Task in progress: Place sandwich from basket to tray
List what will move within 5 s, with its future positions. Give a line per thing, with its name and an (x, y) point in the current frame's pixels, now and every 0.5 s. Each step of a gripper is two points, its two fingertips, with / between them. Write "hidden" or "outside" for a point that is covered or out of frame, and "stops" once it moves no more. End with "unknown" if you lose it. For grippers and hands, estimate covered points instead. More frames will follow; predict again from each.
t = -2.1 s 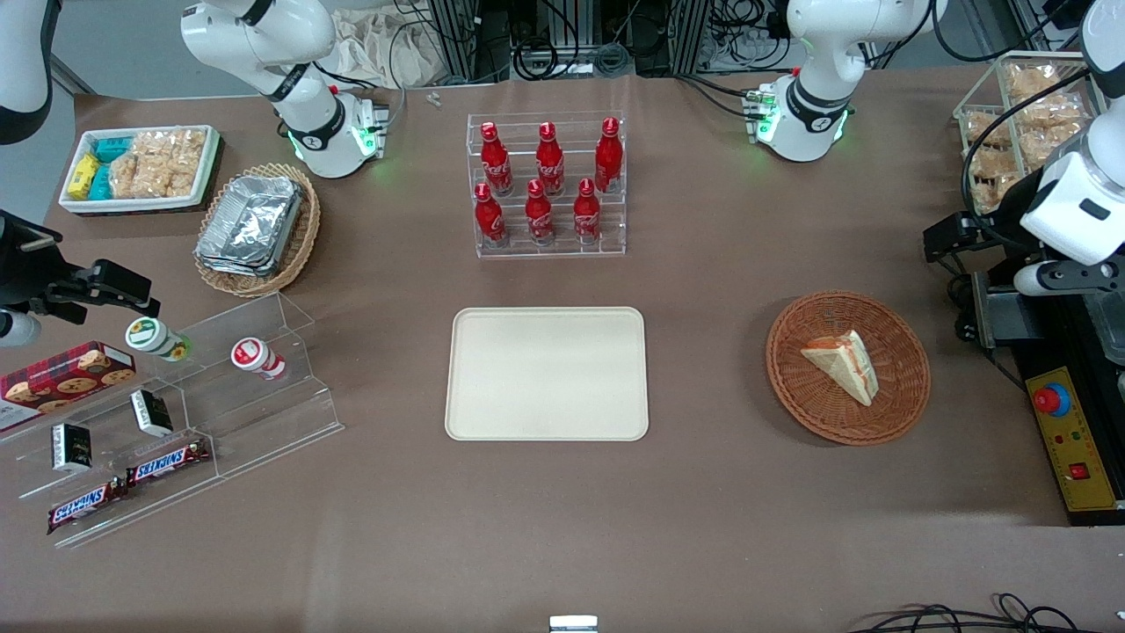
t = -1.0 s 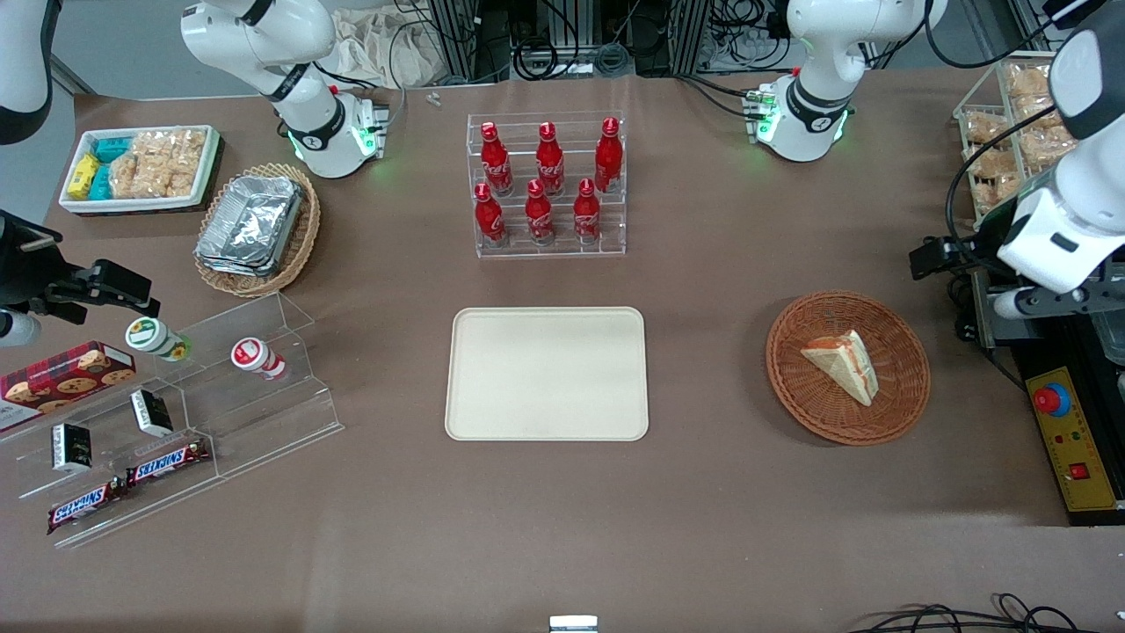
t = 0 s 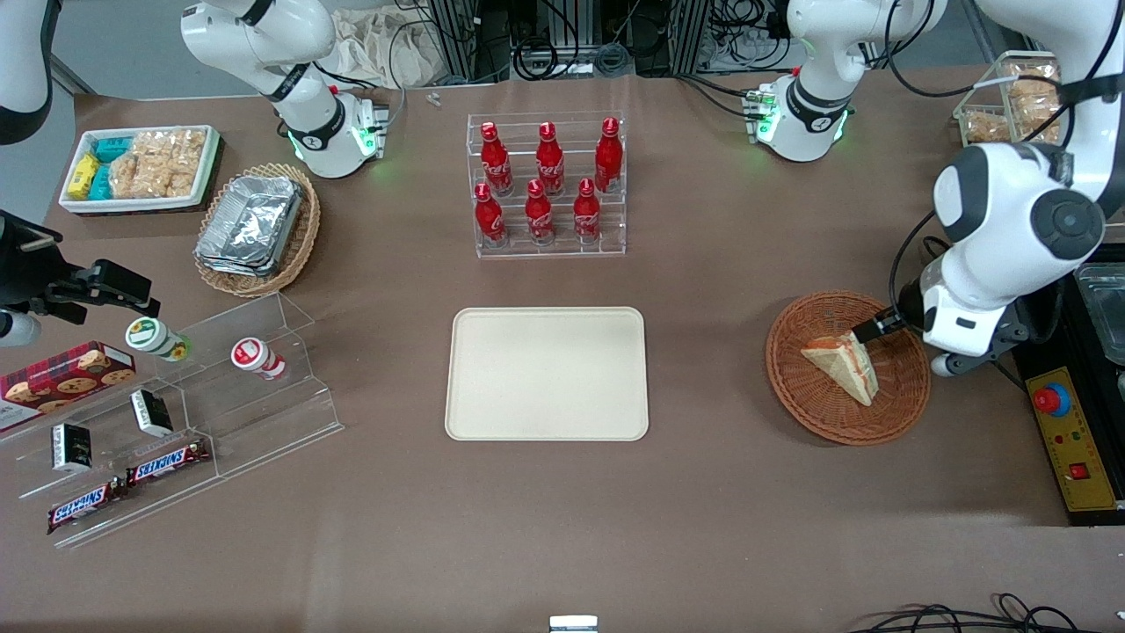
triangular sandwich: (846, 364) (846, 364) (846, 364) (846, 364) (846, 364) (846, 364) (845, 364) (847, 363) (838, 353) (775, 338) (712, 323)
gripper: (862, 342)/(906, 319) (840, 357)/(879, 329) (834, 367)/(869, 338) (828, 371)/(861, 342) (826, 372)/(859, 343) (826, 372)/(859, 343) (832, 367)/(848, 352) (836, 364)/(845, 356) (860, 340)/(869, 334) (826, 308)/(837, 306) (715, 288)/(726, 288)

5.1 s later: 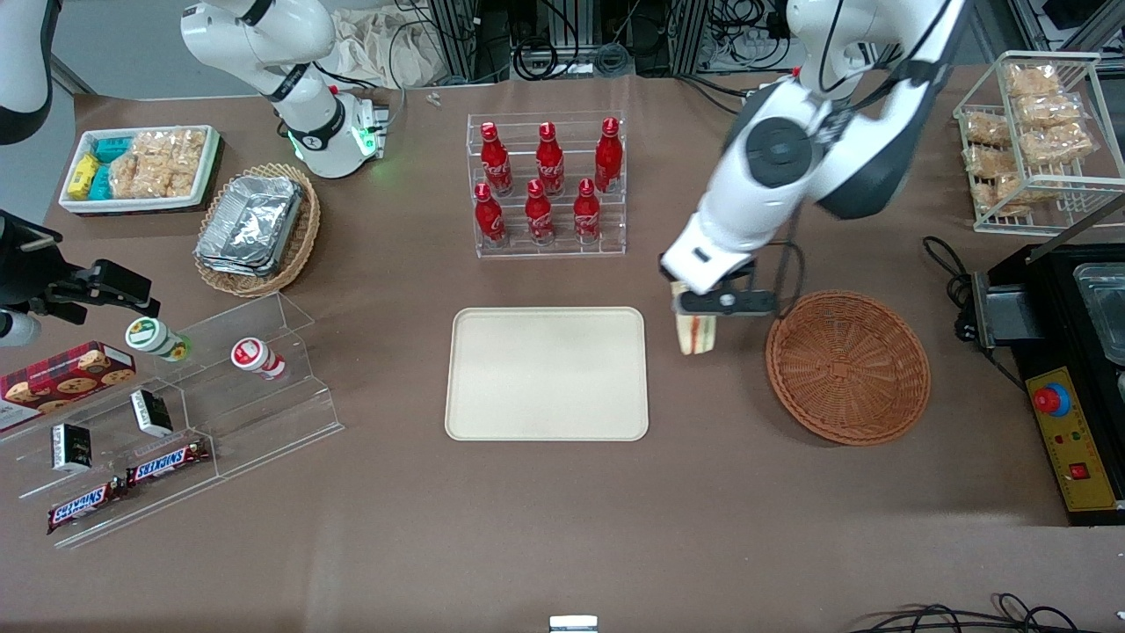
triangular sandwich: (694, 318) (661, 339) (627, 359) stops
gripper: (687, 291)/(698, 291) (628, 321)/(639, 322) (615, 344)/(625, 345) (617, 347)/(626, 349) (610, 348)/(634, 351) (600, 346)/(646, 352) (599, 354)/(647, 358) (634, 363)/(690, 359) (721, 360)/(782, 351) (831, 320)/(898, 317) (900, 271)/(973, 267)

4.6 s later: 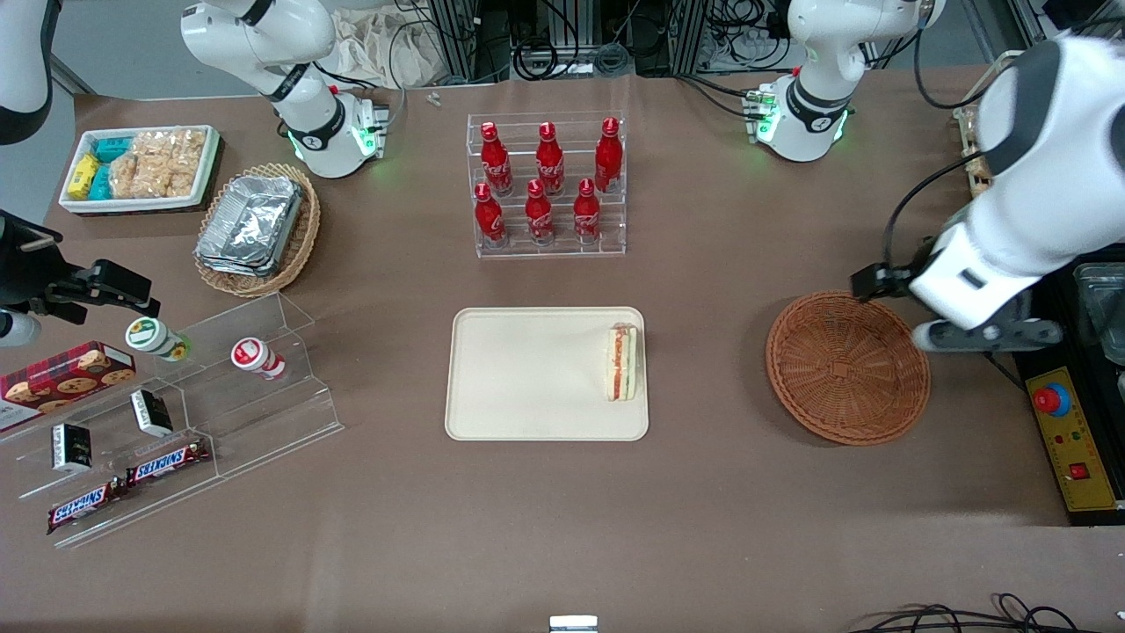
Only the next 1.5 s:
gripper: (862, 305)/(930, 303) (911, 257)/(984, 252) (919, 235)/(993, 230) (920, 233)/(989, 228)

